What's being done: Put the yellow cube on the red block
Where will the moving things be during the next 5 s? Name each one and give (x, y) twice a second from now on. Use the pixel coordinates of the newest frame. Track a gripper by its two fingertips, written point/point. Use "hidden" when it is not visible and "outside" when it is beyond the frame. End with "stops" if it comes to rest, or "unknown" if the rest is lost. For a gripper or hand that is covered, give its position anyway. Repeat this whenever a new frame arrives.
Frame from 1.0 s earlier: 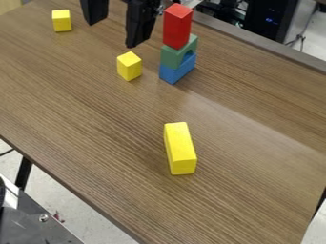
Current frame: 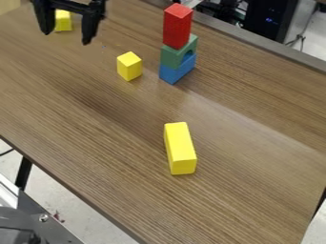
black robot gripper: (46, 34)/(86, 44) (44, 25)/(81, 29) (44, 25)/(78, 25) (32, 24)/(65, 23) (33, 17)/(66, 16) (39, 16)/(69, 14) (45, 15)/(72, 12) (47, 17)/(71, 14) (46, 19)/(70, 17) outside outside

